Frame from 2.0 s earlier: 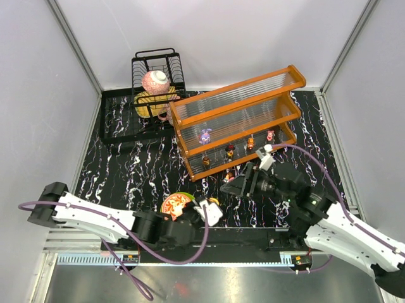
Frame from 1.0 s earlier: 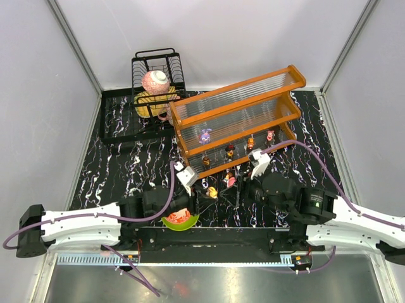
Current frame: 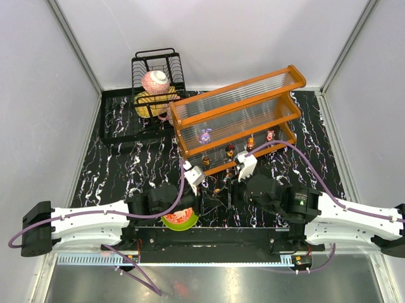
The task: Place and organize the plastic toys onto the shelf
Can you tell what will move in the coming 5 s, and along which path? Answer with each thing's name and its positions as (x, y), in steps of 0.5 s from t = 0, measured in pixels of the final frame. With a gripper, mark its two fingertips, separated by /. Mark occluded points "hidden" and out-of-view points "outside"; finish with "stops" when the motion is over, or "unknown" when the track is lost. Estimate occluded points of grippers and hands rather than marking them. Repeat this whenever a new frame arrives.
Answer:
yellow bunny toy: (216, 192) (216, 192) (225, 183) (241, 150) (231, 133) (228, 129) stops
robot's left gripper: (218, 196)/(222, 201) (218, 196)/(222, 200) (207, 186)/(219, 202) (192, 183)/(205, 196) (187, 184)/(201, 196) (185, 184)/(199, 197) stops
robot's right gripper: (215, 194)/(222, 191) (216, 193)/(220, 191) (227, 181)/(231, 179) (240, 140)/(245, 140) (231, 127)/(235, 126) (227, 125)/(231, 124) stops

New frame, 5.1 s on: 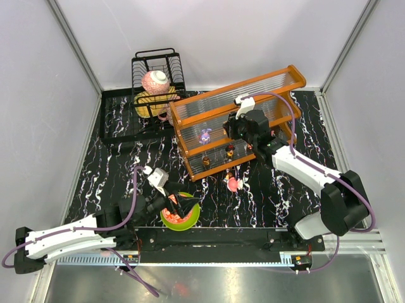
robot's right gripper: (226, 125)/(229, 124) (226, 125)/(229, 124) (225, 125)/(230, 124) (223, 131)/(234, 128) (222, 132)/(235, 128) (227, 132)/(242, 127) (239, 162)/(252, 162) (238, 186)/(247, 189) (239, 186)/(245, 188) stops

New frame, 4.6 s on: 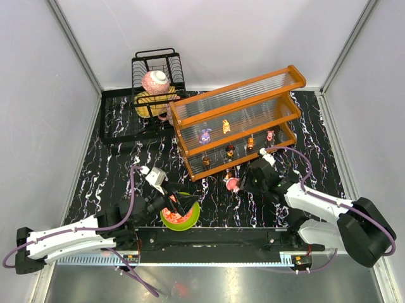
pink-hooded doll toy: (234, 184) (234, 184) (234, 185) (234, 185) (233, 185) (232, 187) (225, 195) (223, 205) stops
robot's right gripper: (238, 184)/(244, 186) (238, 184)/(245, 186) (239, 186)/(245, 188) (237, 187)/(243, 190) (238, 187)/(240, 188) (239, 188)/(241, 189) (229, 195)/(230, 195) (228, 199)/(229, 199) (232, 206)/(239, 203) (231, 201)/(238, 199) (240, 210)/(240, 210)

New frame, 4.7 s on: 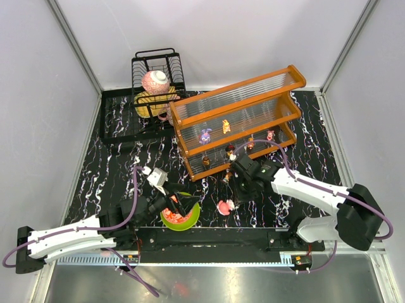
pink-hooded doll toy: (225, 207) (225, 206) (225, 206) (223, 204) (222, 204) (222, 205) (222, 205) (221, 205) (223, 209) (219, 211) (217, 215)
robot's left gripper: (185, 186)/(199, 196) (186, 186)/(200, 196) (186, 186)/(200, 196) (185, 187)/(199, 197) (185, 187)/(199, 197) (184, 186)/(199, 196) (184, 187)/(197, 197) (183, 187)/(197, 197) (183, 188)/(197, 197) (192, 192)/(204, 204) (197, 194)/(209, 204)
robot's right gripper: (236, 203)/(236, 203) (239, 212)/(239, 212) (233, 210)/(233, 210) (230, 207)/(230, 207) (230, 200)/(241, 202) (221, 199)/(237, 204) (216, 202)/(232, 206) (215, 201)/(226, 204) (224, 205)/(231, 206) (216, 205)/(221, 202) (213, 209)/(217, 206)

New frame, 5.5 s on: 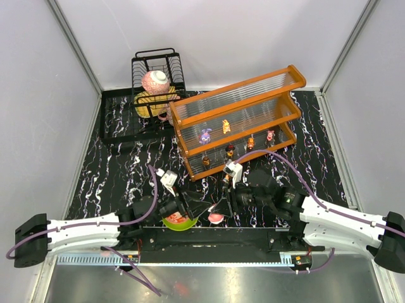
pink-hooded doll toy: (216, 216) (216, 216) (216, 215) (216, 216) (219, 218) (229, 224) (230, 225) (230, 226) (229, 227) (225, 228) (224, 223)
robot's left gripper: (202, 195)/(211, 203) (207, 197)/(213, 203) (211, 200)/(214, 205) (215, 204)/(215, 204) (214, 204)/(214, 204) (207, 199)/(208, 199) (204, 200)/(212, 204) stops
robot's right gripper: (213, 210)/(216, 206) (213, 210)/(216, 206) (213, 209)/(216, 205) (214, 210)/(217, 206) (213, 210)/(219, 203) (216, 204)/(227, 197) (229, 209)/(240, 208) (228, 220)/(236, 219) (226, 226)/(237, 224) (228, 229)/(229, 229) (229, 223)/(229, 223)

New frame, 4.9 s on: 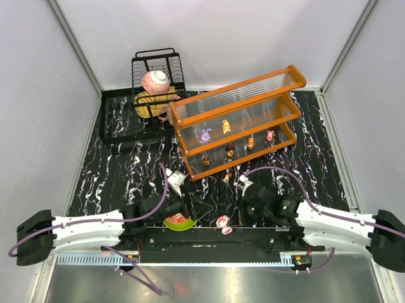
pink-hooded doll toy: (224, 225) (227, 206) (226, 198) (222, 196) (220, 197) (219, 198) (218, 198) (218, 197) (216, 195) (212, 183) (208, 188)
robot's left gripper: (203, 200)/(212, 206) (206, 199)/(213, 206) (217, 205)/(220, 212) (217, 210)/(222, 215) (220, 208)/(224, 213) (221, 207)/(224, 211) (222, 205)/(224, 208) (222, 205)/(223, 207) (221, 203)/(222, 205) (215, 188)/(218, 192) (208, 193)/(212, 197)
robot's right gripper: (229, 224)/(229, 224) (233, 209)/(233, 209) (231, 195)/(231, 195) (228, 197)/(228, 197) (225, 199)/(225, 199) (224, 200)/(224, 200) (224, 201)/(224, 201) (223, 201)/(223, 201) (223, 203)/(228, 200) (223, 189)/(232, 185) (215, 181)/(231, 177)

